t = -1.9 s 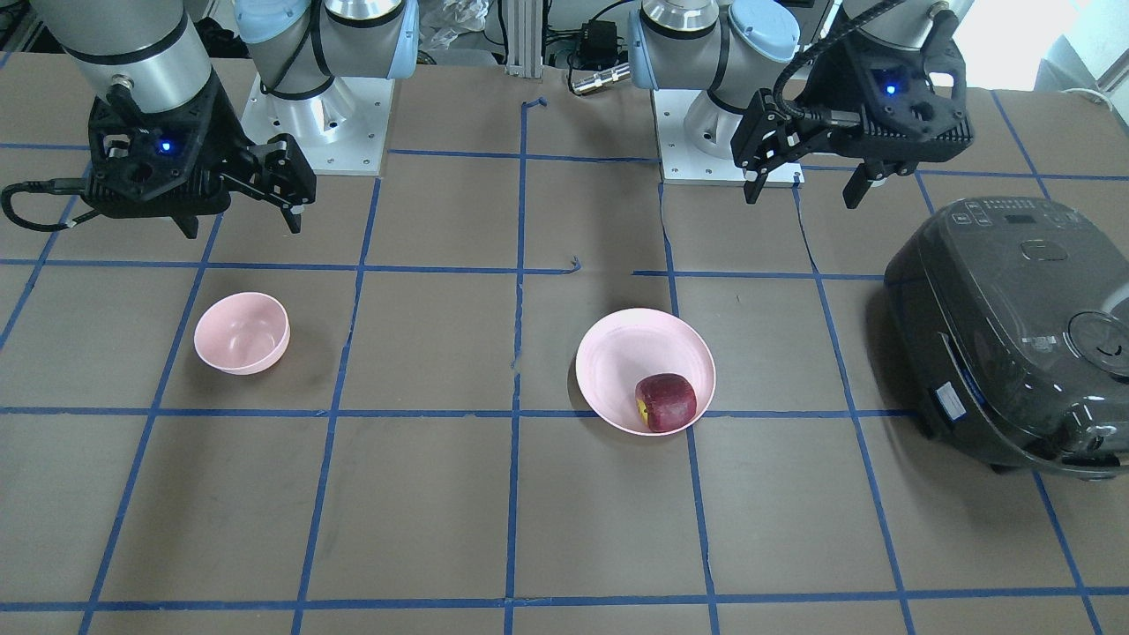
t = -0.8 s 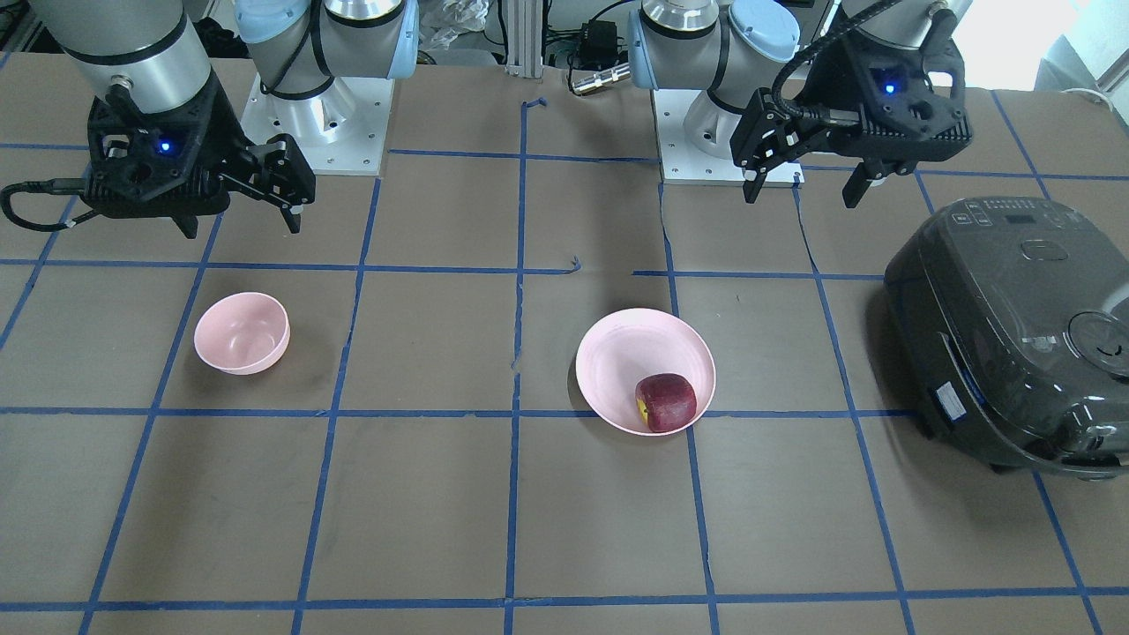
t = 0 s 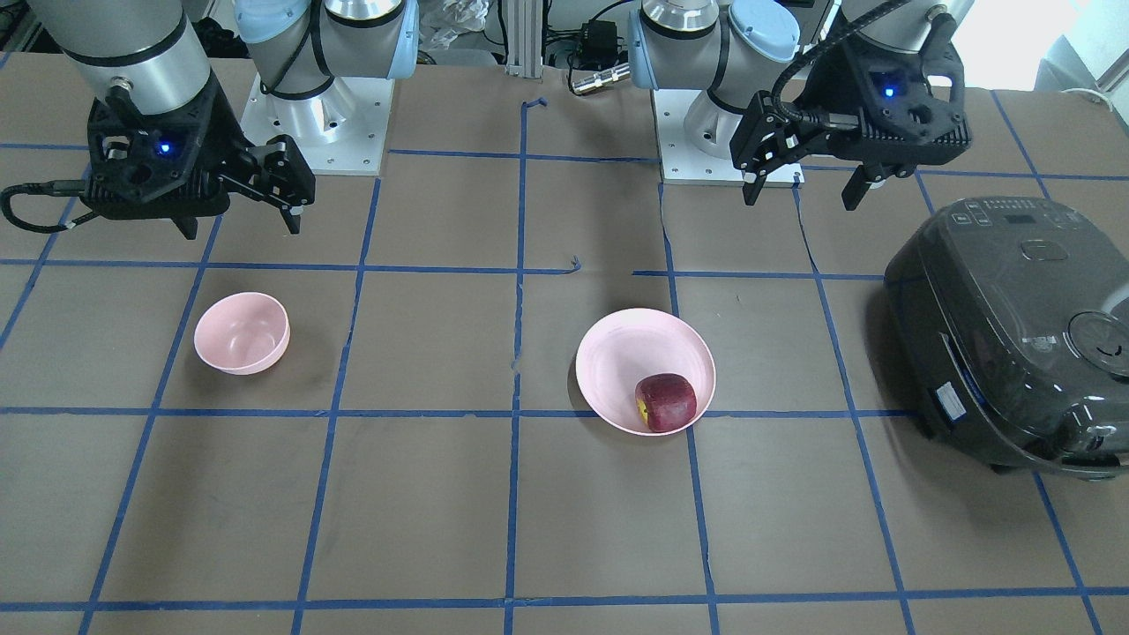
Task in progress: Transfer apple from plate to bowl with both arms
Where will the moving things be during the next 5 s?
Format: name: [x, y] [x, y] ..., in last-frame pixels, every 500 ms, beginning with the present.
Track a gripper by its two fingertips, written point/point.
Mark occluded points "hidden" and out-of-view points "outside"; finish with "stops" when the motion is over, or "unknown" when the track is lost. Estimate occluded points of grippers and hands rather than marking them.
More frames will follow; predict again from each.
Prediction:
robot's left gripper: [842, 204]/[751, 201] [841, 205]/[751, 201] [841, 205]/[751, 201] [841, 205]/[750, 201] [839, 214]/[748, 210] [792, 261]/[707, 258] [738, 332]/[666, 334] [711, 356]/[647, 369] [694, 375]/[635, 391] [688, 394]/[631, 411] [686, 396]/[630, 413]
robot's right gripper: [293, 227]/[199, 232] [292, 227]/[199, 233] [292, 228]/[198, 233] [279, 235]/[185, 240] [210, 264]/[119, 260] [173, 309]/[91, 309] [208, 331]/[135, 333] [238, 342]/[171, 345] [254, 334]/[197, 338] [231, 334]/[214, 335] [225, 338]/[221, 338]

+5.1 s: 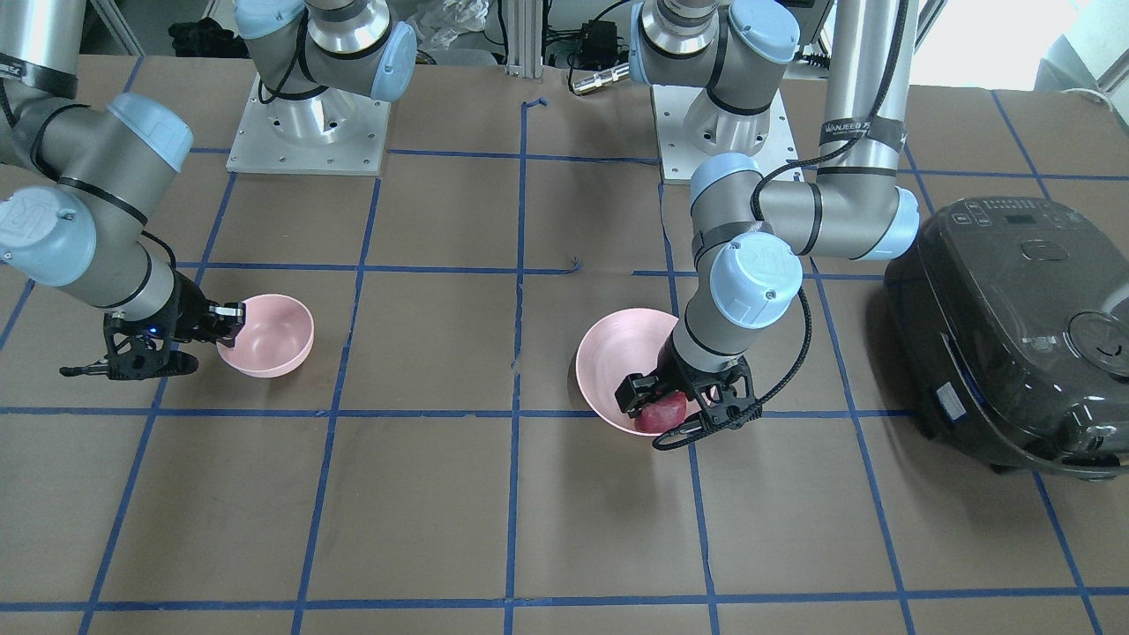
dark red apple: [663, 407] [669, 399] [666, 388] [647, 374] [627, 360] [590, 344] [507, 326] [449, 317] [436, 324] [423, 332] [422, 337]
small pink bowl: [266, 335] [342, 334] [395, 334] [405, 334] [415, 335] stops
robot's left gripper: [685, 396]/[630, 413] [677, 391]/[633, 404] [699, 380]/[651, 390] [692, 364]/[640, 368] [668, 353]/[613, 353] [622, 336]/[566, 335] [524, 317]/[468, 311] [466, 315]/[411, 308] [443, 324]/[391, 318] [446, 329]/[394, 324] [454, 334]/[401, 329]
robot's right gripper: [233, 339]/[229, 340] [322, 340]/[319, 341] [371, 335]/[368, 335] [390, 332]/[387, 332] [397, 331]/[375, 332] [369, 329]/[306, 329] [303, 312]/[224, 308] [250, 290]/[162, 281] [249, 287]/[161, 279] [236, 284]/[147, 273] [230, 278]/[140, 266]

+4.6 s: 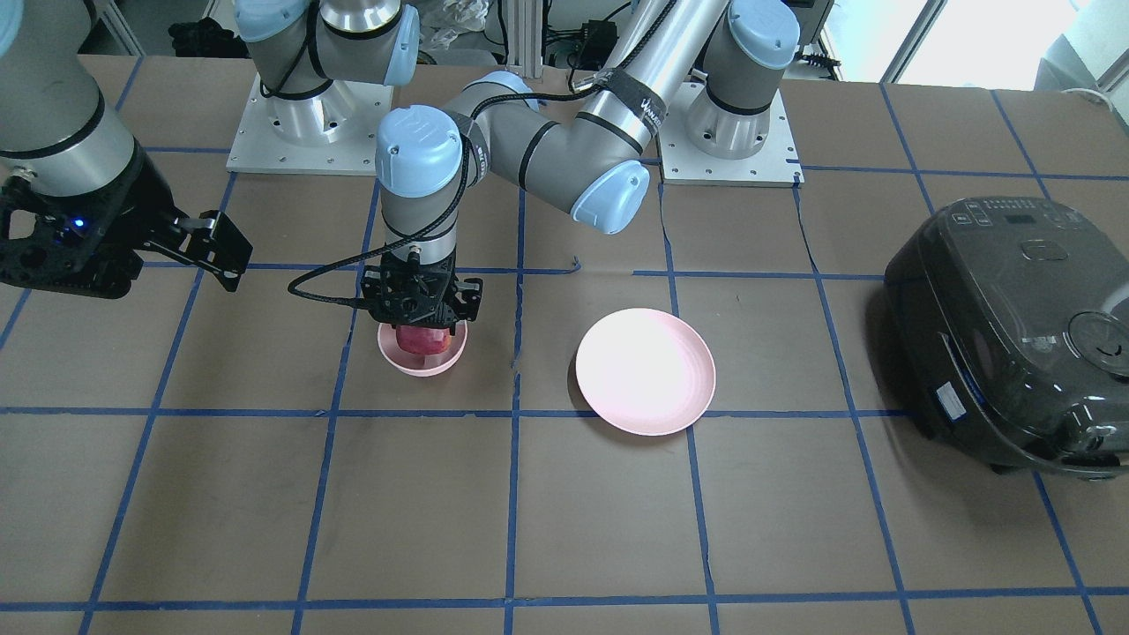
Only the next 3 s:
robot's left gripper: [448, 331]/[397, 325] [454, 334]/[401, 329] [458, 330]/[392, 323] [529, 344]/[455, 337] [675, 312]/[595, 309] [776, 242]/[691, 244] [824, 214]/[738, 218]
robot's right gripper: [233, 283]/[144, 271] [230, 278]/[139, 266] [228, 276]/[138, 264] [233, 262]/[141, 251] [297, 246]/[209, 238] [324, 228]/[236, 223] [325, 227]/[238, 222]

